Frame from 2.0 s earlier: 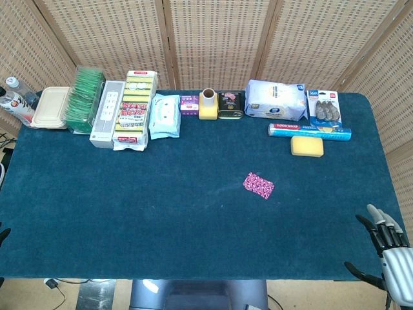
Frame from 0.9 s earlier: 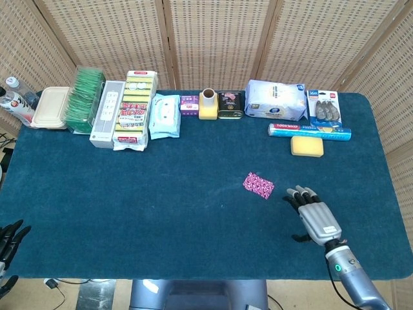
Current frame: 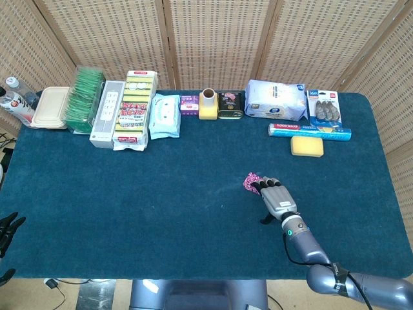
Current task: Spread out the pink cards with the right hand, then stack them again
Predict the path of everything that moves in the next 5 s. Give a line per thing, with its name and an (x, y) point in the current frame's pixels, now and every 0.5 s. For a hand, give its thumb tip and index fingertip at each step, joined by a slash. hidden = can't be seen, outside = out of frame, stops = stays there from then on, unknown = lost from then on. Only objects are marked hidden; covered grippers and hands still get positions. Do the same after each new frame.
pink patterned card: (259, 185) (259, 186) (259, 191) (258, 192) (254, 195) (243, 209) (237, 216) stops
pink patterned card: (258, 186) (258, 186) (258, 186) (258, 186) (258, 186) (258, 186) (258, 186) (256, 187) (245, 187) (229, 189) (223, 192)
right robot hand: (260, 221)/(250, 184) (257, 225)/(248, 188) (256, 231)/(246, 194) (261, 228)/(252, 191) (259, 233)/(249, 197) (253, 247)/(239, 211) (257, 237)/(245, 198) (267, 224)/(259, 188) (252, 226)/(244, 190) (239, 228)/(229, 192) (237, 226)/(226, 191)

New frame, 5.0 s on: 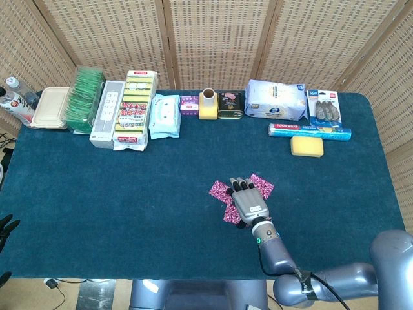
pink patterned card: (237, 216) (237, 216) (237, 216) (237, 216) (237, 215) (238, 213) (245, 200) (258, 185) stops
right robot hand: (237, 226)/(226, 191) (244, 234)/(238, 199) (245, 231)/(243, 196) (242, 232)/(242, 199) (241, 229)/(243, 198) (241, 225)/(244, 196) (248, 213)/(253, 184) (258, 198)/(266, 171) (261, 196)/(270, 171) stops

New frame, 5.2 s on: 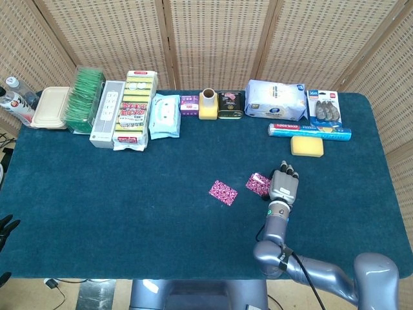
pink patterned card: (223, 192) (223, 192) (223, 192) (223, 192) (223, 192) (223, 192) (223, 192) (224, 192) (225, 192) (231, 189) (244, 184)
right robot hand: (262, 198)/(272, 172) (257, 197)/(266, 172) (246, 201)/(253, 175) (231, 208)/(237, 179) (225, 207)/(232, 179) (223, 207)/(230, 180) (222, 208)/(229, 180) (222, 208)/(229, 180) (223, 206)/(230, 180) (229, 203)/(236, 177) (244, 199)/(251, 172)

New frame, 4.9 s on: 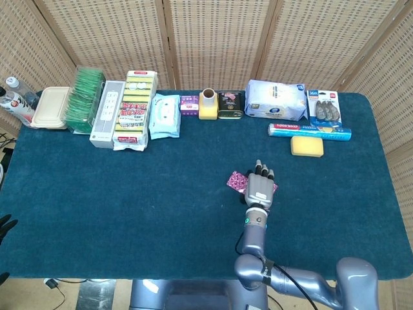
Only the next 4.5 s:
pink patterned card: (241, 183) (256, 186) (260, 185) stops
left robot hand: (9, 273)/(17, 220) (13, 272)/(23, 220) (11, 272)/(20, 220) (11, 272)/(20, 220) (10, 273)/(19, 220) (10, 273)/(19, 220) (9, 273)/(18, 220) (9, 273)/(17, 220) (5, 276)/(12, 223) (0, 285)/(6, 236)
right robot hand: (241, 199)/(248, 172) (256, 201)/(263, 174) (259, 200)/(266, 174) (259, 200)/(267, 174) (259, 200)/(267, 175) (256, 200)/(265, 175) (255, 200)/(263, 176) (253, 200)/(259, 176) (253, 209)/(254, 178) (291, 224)/(289, 185)

